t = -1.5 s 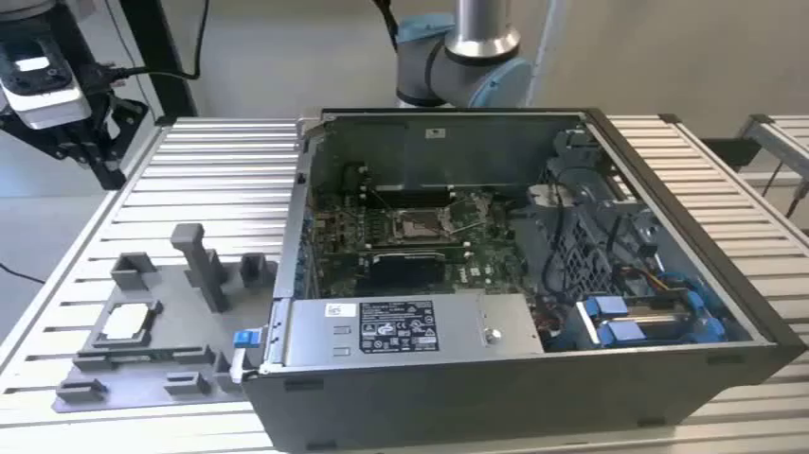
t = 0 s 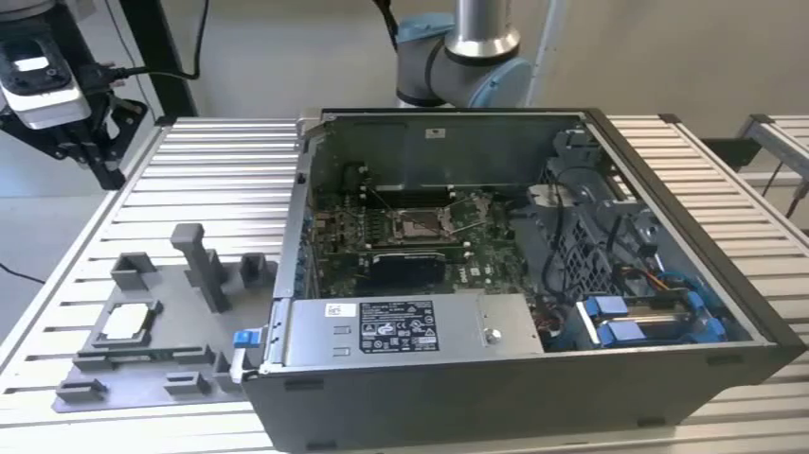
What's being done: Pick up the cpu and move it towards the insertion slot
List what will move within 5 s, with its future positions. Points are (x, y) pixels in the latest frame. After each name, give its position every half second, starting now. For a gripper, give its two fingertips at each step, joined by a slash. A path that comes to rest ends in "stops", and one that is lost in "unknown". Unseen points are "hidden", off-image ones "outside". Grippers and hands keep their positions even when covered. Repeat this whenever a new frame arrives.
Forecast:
gripper: (109, 178)/(109, 178) (95, 185)/(95, 185) (85, 200)/(85, 200) (82, 209)/(82, 209) (79, 212)/(79, 212) (114, 204)/(33, 204) (118, 203)/(27, 203) (118, 203)/(27, 203) (118, 203)/(27, 203) (120, 209)/(30, 210) (122, 217)/(33, 217)

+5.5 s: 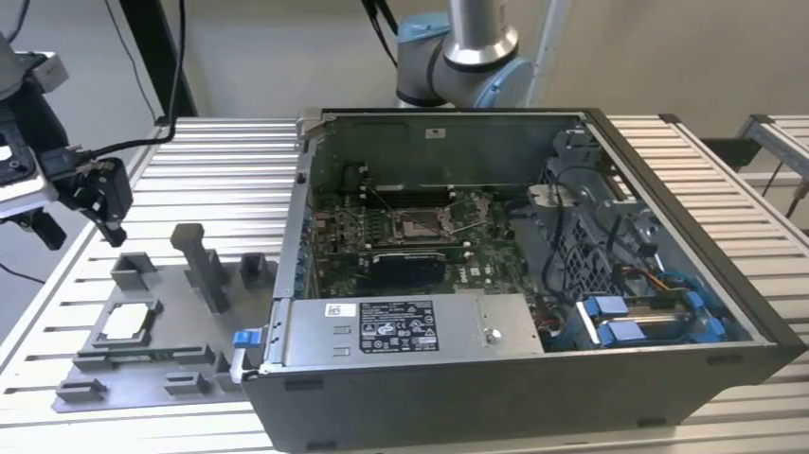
gripper: (123, 227)/(34, 228) (121, 243)/(31, 244) (121, 256)/(31, 257) (124, 261)/(35, 263) (127, 267)/(40, 269) (128, 272)/(43, 274) (131, 277)/(46, 279) (134, 282)/(50, 285) (136, 287)/(53, 290) (137, 291)/(55, 295) (138, 296)/(58, 300)

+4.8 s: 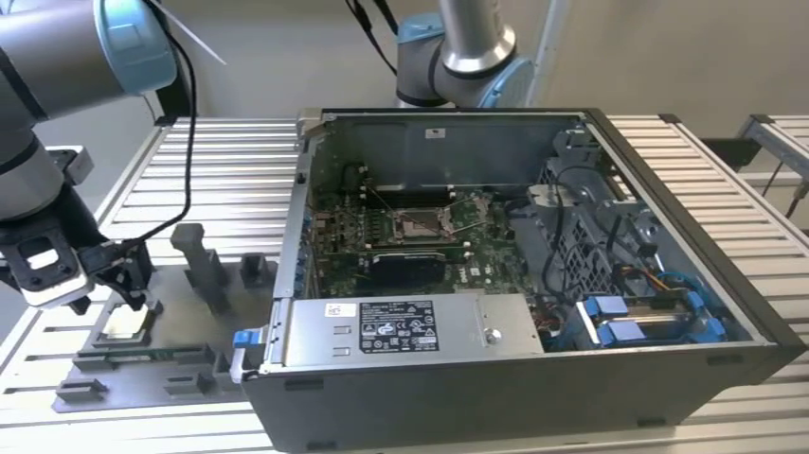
gripper: (138, 294)/(57, 298) (140, 298)/(60, 303) (143, 302)/(64, 307) (146, 305)/(68, 311) (147, 308)/(70, 314) (148, 309)/(71, 316) (148, 310)/(72, 317) (148, 311)/(72, 317) (115, 319)/(115, 319) (115, 319)/(115, 319) (109, 311)/(109, 311)

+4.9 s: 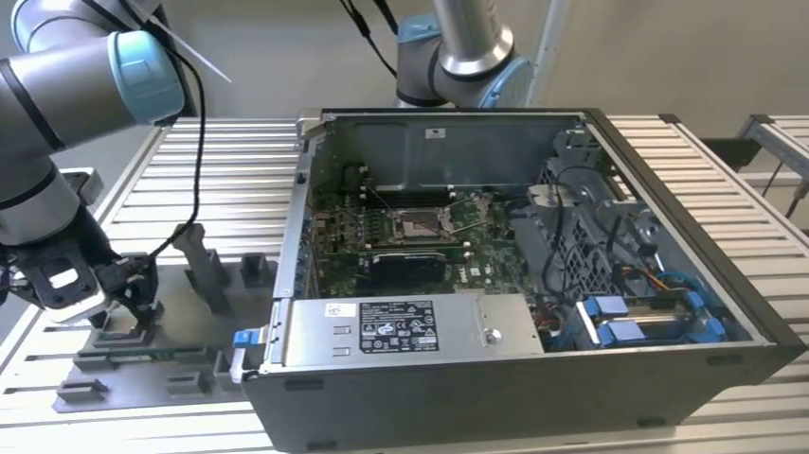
gripper: (111, 313)/(111, 313) (104, 303)/(104, 303) (103, 303)/(103, 303) (103, 303)/(103, 303) (134, 294)/(64, 300) (140, 295)/(60, 301) (142, 300)/(63, 306) (145, 304)/(67, 310) (147, 309)/(70, 315) (148, 310)/(71, 316) (119, 318)/(110, 319)

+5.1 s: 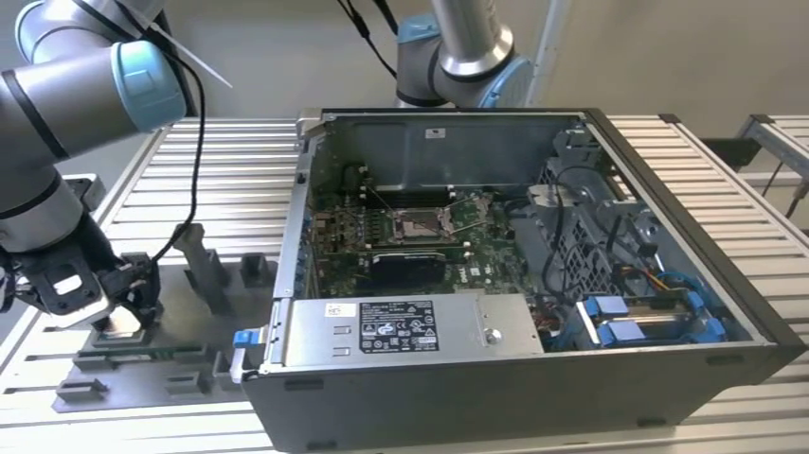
silver square CPU: (123, 319) (114, 310) (105, 300) (97, 291) (88, 282) (79, 272) (68, 259) (59, 247) (46, 231) (32, 213) (18, 194)
gripper: (115, 319)/(115, 319) (114, 318)/(114, 318) (107, 308)/(107, 308) (99, 297)/(99, 297) (92, 285)/(92, 285) (83, 272)/(83, 272) (74, 259)/(74, 259) (64, 244)/(64, 244) (53, 228)/(53, 228) (42, 212)/(42, 212) (30, 194)/(30, 194)

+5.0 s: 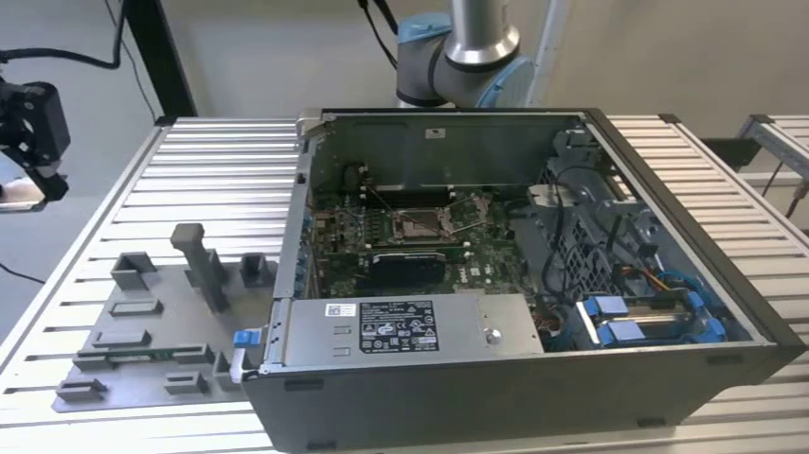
silver square CPU: (18, 194) (7, 173) (8, 160) (28, 161) (48, 162) (68, 163) (98, 163) (128, 163) (154, 163) (181, 164) (207, 164)
gripper: (30, 194)/(30, 194) (17, 174)/(17, 174) (6, 158)/(6, 158) (20, 159)/(20, 159) (50, 160)/(50, 160) (79, 162)/(79, 162) (107, 163)/(107, 163) (135, 164)/(135, 164) (161, 165)/(161, 165) (184, 166)/(184, 166) (208, 167)/(208, 167)

